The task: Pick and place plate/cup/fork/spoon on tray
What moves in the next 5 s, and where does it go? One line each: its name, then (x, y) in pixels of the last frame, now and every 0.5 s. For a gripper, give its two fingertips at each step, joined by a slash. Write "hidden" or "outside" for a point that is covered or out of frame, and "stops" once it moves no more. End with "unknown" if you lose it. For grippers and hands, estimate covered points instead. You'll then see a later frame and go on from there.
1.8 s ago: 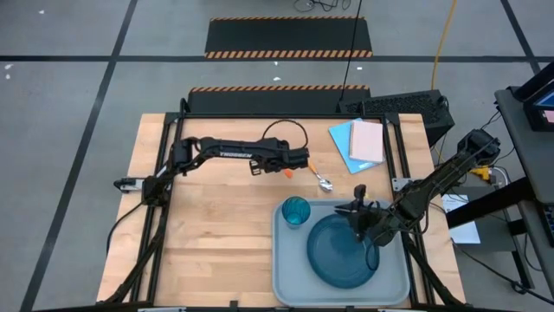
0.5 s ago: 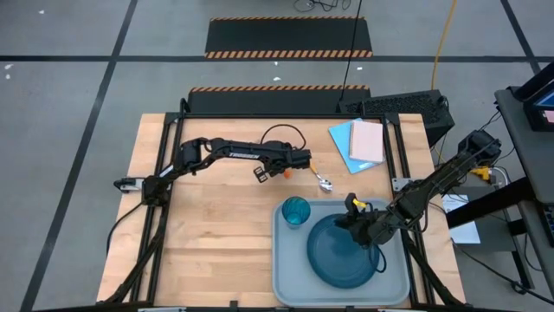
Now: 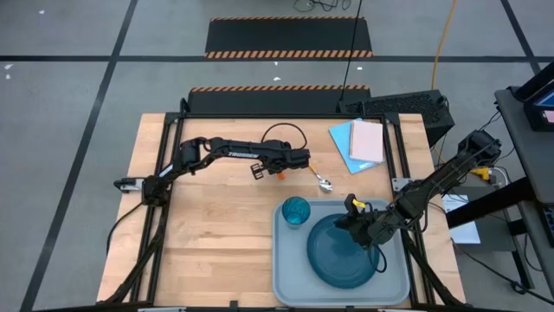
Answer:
fork with red-orange handle: (278, 160) (277, 162) (274, 167) (274, 167) (274, 167) (274, 165) (274, 160) (280, 154) (291, 159) (300, 190) (302, 233)
robot's left gripper: (274, 166)/(274, 166) (271, 172)/(271, 172) (268, 169)/(270, 168) (269, 163)/(278, 161) (266, 167)/(272, 166) (271, 164)/(272, 164) (273, 161)/(274, 161) (279, 154)/(279, 154) (289, 160)/(290, 160) (299, 195)/(299, 195) (301, 235)/(302, 235)

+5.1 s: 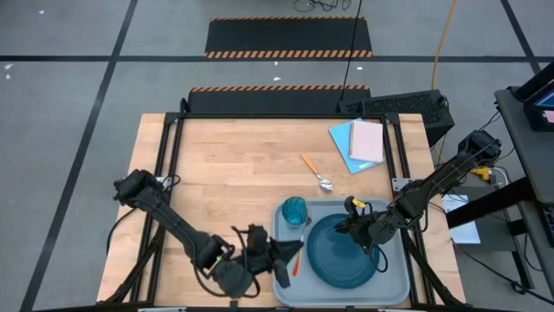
fork with red-orange handle: (302, 242) (304, 276) (308, 281) (309, 280) (299, 267) (298, 255) stops
robot's left gripper: (303, 242)/(304, 243) (306, 279)/(306, 280) (315, 298)/(316, 298) (311, 282)/(312, 282) (301, 267)/(301, 267) (297, 259)/(298, 259) (299, 255)/(300, 255) (299, 254)/(301, 255) (298, 256)/(305, 258) (295, 249)/(300, 255) (298, 246)/(300, 255)
robot's right gripper: (335, 229)/(334, 227) (339, 237)/(338, 234) (342, 242)/(341, 239) (349, 236)/(348, 234) (352, 234)/(351, 231) (353, 231)/(352, 229) (350, 226)/(350, 224) stops

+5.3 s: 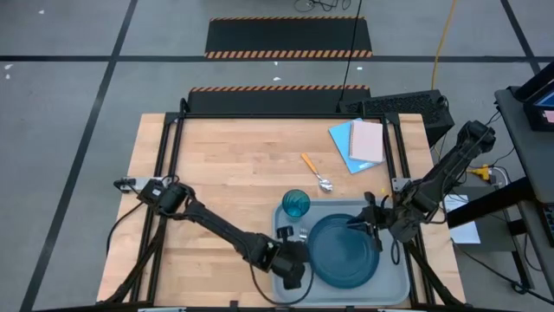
round teal plate: (343, 251) (343, 251) (343, 251) (345, 251) (344, 251) (344, 251) (350, 246) (354, 243) (354, 243) (356, 247) (357, 251)
robot's left gripper: (303, 252)/(304, 259) (308, 253)/(308, 254) (304, 253)/(304, 253) (309, 250)/(309, 251) (304, 257)/(304, 257) (309, 255)/(309, 255) (300, 267)/(300, 267) (299, 272)/(299, 272) (301, 265)/(301, 265) (301, 264)/(301, 265) (299, 259)/(299, 259)
robot's right gripper: (347, 226)/(347, 223) (346, 230)/(346, 227) (346, 230)/(346, 227) (346, 230)/(346, 227) (347, 231)/(346, 229) (360, 244)/(360, 242) (371, 245)/(371, 242) (375, 248)/(375, 246) (368, 267)/(367, 264) (370, 283)/(369, 280) (373, 287)/(372, 284)

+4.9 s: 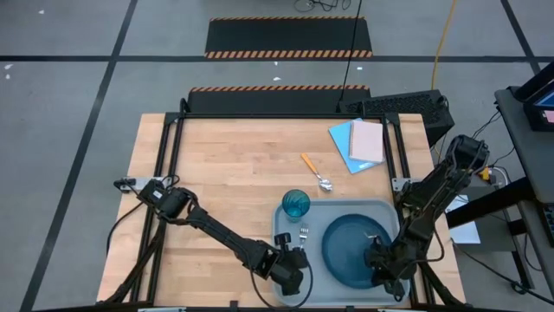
fork with red-orange handle: (300, 255) (300, 255) (304, 256) (306, 257) (310, 256) (310, 255) (315, 251) (311, 256) stops
robot's left gripper: (301, 262)/(301, 263) (298, 253)/(298, 253) (308, 262)/(308, 262) (306, 262)/(306, 262) (310, 256)/(310, 256) (312, 255)/(312, 255) (315, 253)/(315, 253) (317, 254)/(317, 254) (310, 229)/(310, 229) (306, 206)/(306, 207) (285, 192)/(285, 192)
robot's right gripper: (373, 287)/(373, 285) (368, 282)/(366, 279) (367, 280)/(366, 277) (366, 280)/(365, 277) (365, 279)/(364, 276) (364, 278)/(363, 275) (362, 276)/(361, 273) (342, 254)/(341, 251) (326, 198)/(327, 196) (322, 177)/(325, 171) (312, 179)/(317, 168)

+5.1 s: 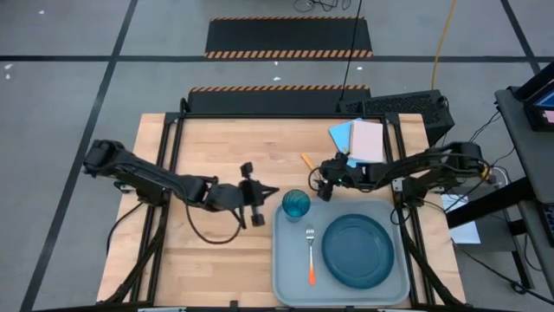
spoon with light orange handle: (317, 173) (317, 173) (317, 173) (317, 175) (320, 172) (319, 180) (314, 206) (314, 235) (309, 257) (298, 269) (295, 266)
robot's left gripper: (280, 190)/(280, 190) (276, 187)/(276, 187) (277, 186)/(277, 187) (277, 184)/(278, 186) (277, 184)/(278, 188) (278, 193)/(279, 202) (284, 202)/(286, 223) (299, 237)/(300, 256) (299, 238)/(302, 258) (288, 253)/(291, 272) (285, 257)/(287, 276)
robot's right gripper: (312, 177)/(319, 166) (312, 175)/(318, 164) (317, 172)/(319, 167) (317, 174)/(317, 173) (321, 170)/(321, 169) (318, 178)/(318, 177) (314, 206)/(314, 205) (314, 232)/(314, 230) (312, 257)/(311, 256) (297, 266)/(296, 266) (296, 266)/(295, 266)

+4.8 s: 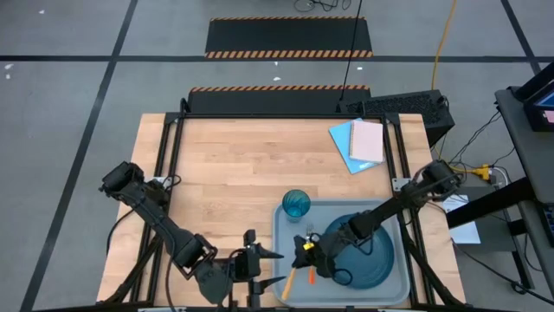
spoon with light orange handle: (294, 269) (296, 262) (296, 261) (297, 260) (297, 259) (297, 259) (297, 259) (296, 257) stops
robot's left gripper: (285, 258)/(287, 278) (289, 253)/(290, 272) (291, 249)/(292, 268) (291, 256)/(290, 275) (303, 280)/(302, 292) (303, 265)/(304, 269) (302, 254)/(302, 254) (297, 243)/(298, 244) (295, 239)/(295, 240) (297, 239)/(297, 240) (301, 243)/(302, 244)
robot's right gripper: (294, 267)/(293, 266) (296, 260)/(295, 259) (298, 259)/(295, 258) (302, 260)/(299, 257) (340, 253)/(338, 249) (347, 244)/(345, 239) (347, 244)/(345, 239) (347, 244)/(345, 239) (347, 244)/(345, 239) (347, 244)/(345, 239) (345, 233)/(344, 232)

